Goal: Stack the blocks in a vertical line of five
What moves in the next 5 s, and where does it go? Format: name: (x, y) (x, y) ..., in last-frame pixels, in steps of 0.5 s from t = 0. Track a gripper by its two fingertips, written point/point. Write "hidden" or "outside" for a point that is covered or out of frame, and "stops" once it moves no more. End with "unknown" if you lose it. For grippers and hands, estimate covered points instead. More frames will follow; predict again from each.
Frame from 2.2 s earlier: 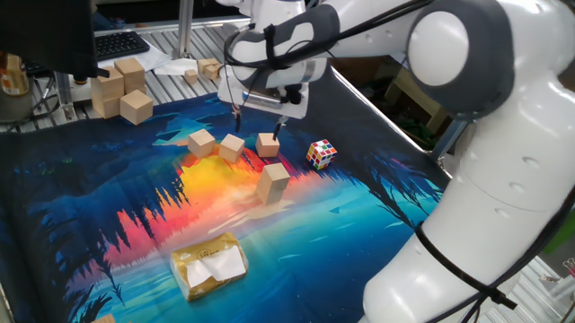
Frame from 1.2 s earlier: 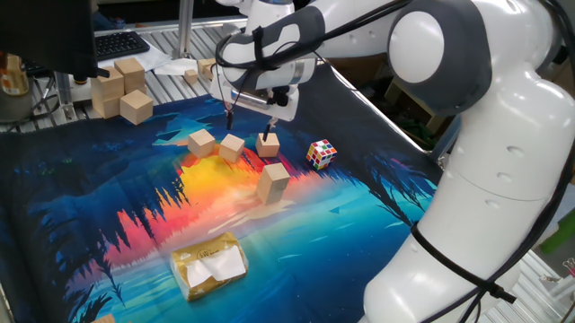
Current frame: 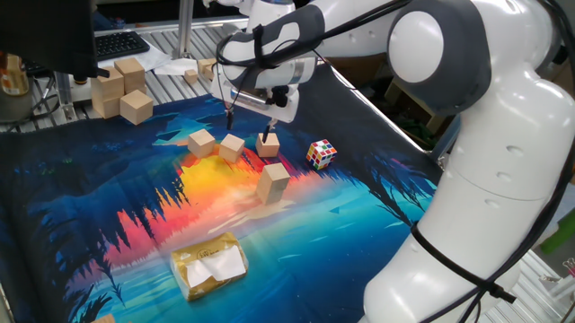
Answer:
gripper: (262, 141)/(231, 130) (261, 141)/(230, 129) (258, 141)/(228, 129) (255, 139)/(225, 126) (249, 139)/(220, 126) (246, 139)/(218, 125) (245, 141)/(217, 127) (245, 142)/(217, 129) (245, 143)/(217, 130) (245, 145)/(217, 131) (244, 149)/(216, 135)

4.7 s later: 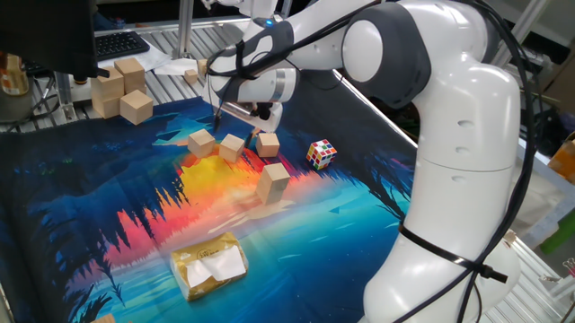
wooden cube: (232, 148) (232, 148) (232, 148) (232, 148) (232, 148) (232, 148) (233, 149) (234, 149) (235, 147) (240, 140) (245, 135)
gripper: (244, 146)/(217, 133) (244, 149)/(217, 136) (246, 152)/(219, 139) (248, 154)/(220, 141) (248, 154)/(220, 142) (248, 154)/(220, 142) (248, 154)/(220, 142) (248, 154)/(220, 142) (243, 150)/(227, 144) (248, 141)/(231, 137) (252, 134)/(235, 133)

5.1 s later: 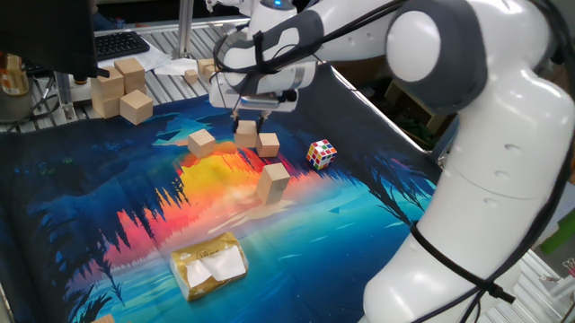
wooden cube: (246, 134) (253, 131) (263, 133) (268, 140) (271, 148) (274, 151) (277, 154) (278, 156) stops
gripper: (254, 133)/(237, 132) (261, 128)/(244, 129) (273, 131)/(257, 135) (276, 137)/(261, 142) (278, 142)/(263, 147) (280, 145)/(264, 150) (285, 151)/(270, 156) (285, 152)/(270, 157) stops

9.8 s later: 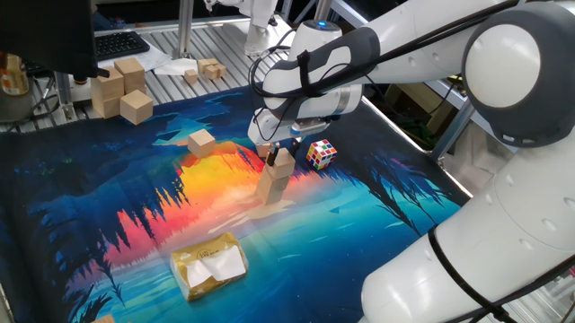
gripper: (288, 160)/(272, 164) (288, 159)/(273, 164) (288, 160)/(273, 164) (288, 159)/(272, 164) (288, 159)/(272, 164) (290, 159)/(270, 165) (292, 149)/(264, 157) (287, 138)/(257, 143) (274, 136)/(242, 140) (271, 136)/(239, 138) (270, 138)/(237, 139)

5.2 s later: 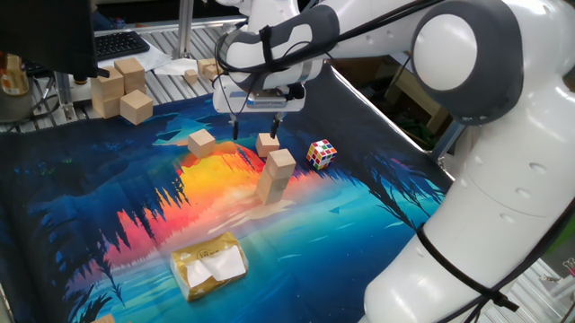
gripper: (270, 137)/(237, 139) (270, 138)/(237, 139) (268, 140)/(235, 138) (261, 142)/(228, 139) (250, 148)/(217, 144) (234, 146)/(201, 141) (224, 144)/(192, 135) (219, 141)/(189, 130) (216, 141)/(188, 129) (214, 142)/(187, 128) (212, 143)/(185, 128)

